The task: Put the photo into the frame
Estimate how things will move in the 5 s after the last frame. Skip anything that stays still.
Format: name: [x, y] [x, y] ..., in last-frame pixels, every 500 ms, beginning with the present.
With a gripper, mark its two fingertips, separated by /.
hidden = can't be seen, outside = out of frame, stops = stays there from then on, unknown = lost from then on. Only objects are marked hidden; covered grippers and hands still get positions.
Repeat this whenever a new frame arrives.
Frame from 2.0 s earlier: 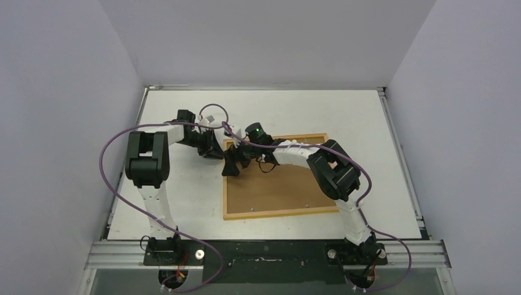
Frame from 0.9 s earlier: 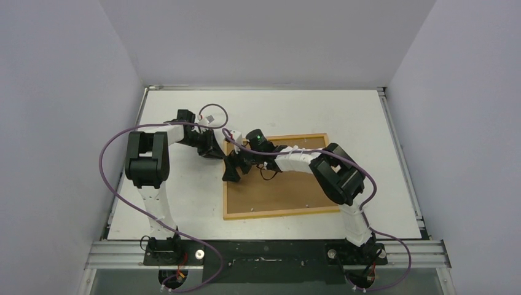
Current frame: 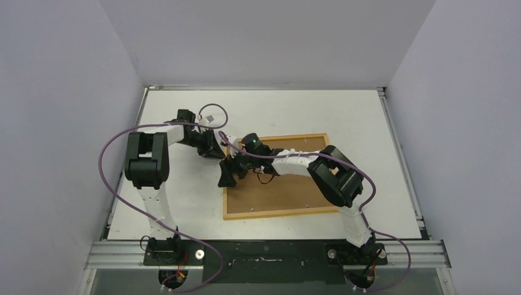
robot's left gripper: [224, 157]/[225, 156] [224, 157]/[225, 156] [224, 157]/[225, 156] [224, 157]/[225, 156] [224, 157]/[225, 156] [224, 157]/[225, 156] [224, 157]/[225, 156] [223, 156]/[224, 156] [211, 150]/[215, 148] [219, 172]/[225, 172] [221, 174]/[227, 174]
robot's right gripper: [219, 184]/[228, 172] [224, 180]/[234, 169] [222, 180]/[233, 170] [219, 181]/[230, 171] [217, 180]/[228, 171] [216, 179]/[227, 169] [215, 178]/[227, 168] [212, 175]/[226, 166] [244, 145]/[264, 140] [321, 151]/[343, 156] [317, 158]/[333, 161]

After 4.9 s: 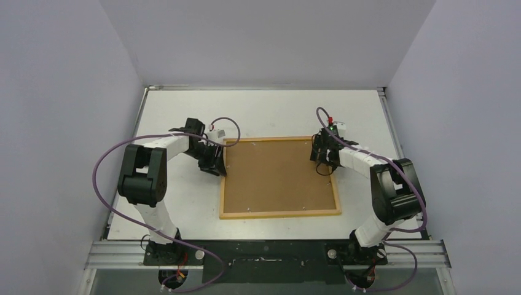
yellow wooden picture frame: [278, 177] [274, 173] [262, 164] [260, 154] [254, 144] [252, 142] [253, 148] [253, 157] [253, 158] [258, 156] [253, 156]
robot's left gripper: [220, 174]/[226, 174] [220, 174]/[225, 174] [210, 153]/[213, 154] [215, 115]/[217, 118] [217, 94]/[219, 97] [228, 77]/[229, 81] [226, 75]/[226, 76] [189, 132]/[198, 135] [199, 167]/[208, 168] [206, 164]/[214, 165] [208, 135]/[215, 136]
robot's right gripper: [317, 158]/[335, 162] [319, 159]/[329, 162] [300, 163]/[319, 168] [296, 141]/[317, 145] [289, 114]/[306, 114] [290, 106]/[300, 101] [283, 107]/[281, 106] [276, 94]/[293, 90] [285, 122]/[302, 118] [280, 139]/[295, 137] [275, 164]/[292, 161]

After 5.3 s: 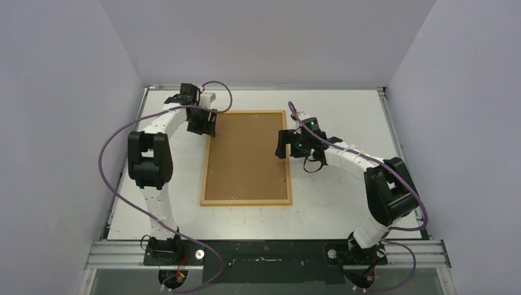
yellow wooden picture frame: [247, 156] [248, 157] [248, 157] [248, 156] [249, 152] [242, 150] [241, 150] [241, 152] [238, 154] [241, 143] [247, 118]
robot's left gripper: [203, 134]/[214, 136] [201, 145]/[211, 147] [208, 149]/[213, 150] [210, 139]/[212, 140] [220, 126]/[222, 127] [216, 111]/[218, 113] [217, 112]/[219, 115] [218, 112]/[220, 114] [218, 110]/[220, 113] [187, 60]/[211, 75] [162, 87]/[187, 89]
robot's right gripper: [276, 154]/[295, 151] [298, 136]/[316, 141] [296, 134]/[316, 138] [284, 148]/[304, 150] [287, 104]/[303, 103] [274, 115]/[283, 113] [271, 105]/[273, 105] [267, 113]/[265, 113] [269, 117]/[269, 118] [268, 96]/[268, 96] [266, 75]/[270, 73]

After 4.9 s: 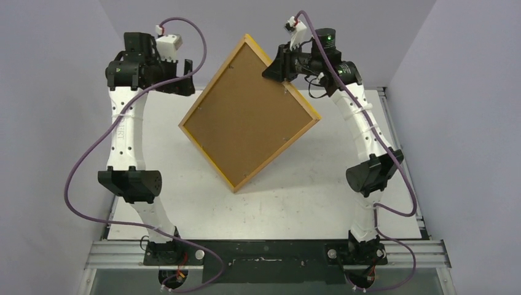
yellow wooden picture frame: [246, 118] [259, 119] [260, 134] [247, 159] [249, 159] [257, 158] [260, 163] [263, 168] stops
robot's left gripper: [169, 86]/[194, 90] [156, 91]/[180, 89] [154, 91]/[179, 89] [157, 97]/[181, 96] [158, 101]/[182, 99] [163, 111]/[185, 109] [165, 113]/[187, 111] [166, 114]/[188, 112] [171, 121]/[191, 121] [174, 149]/[195, 149] [169, 144]/[191, 143]
robot's right gripper: [264, 73]/[268, 71] [244, 90]/[250, 84] [243, 110]/[247, 102] [219, 142]/[221, 135] [225, 164]/[226, 158] [233, 186]/[234, 180] [237, 203]/[239, 189] [232, 209]/[239, 187] [246, 177]/[265, 162] [333, 138]/[355, 146] [354, 155]/[374, 166]

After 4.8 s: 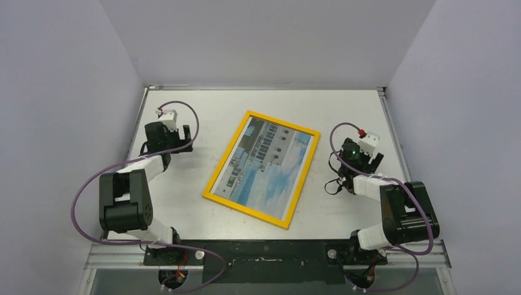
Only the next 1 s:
robot's left gripper: [170, 142]/[192, 141] [174, 157]/[196, 156] [173, 150]/[196, 148]

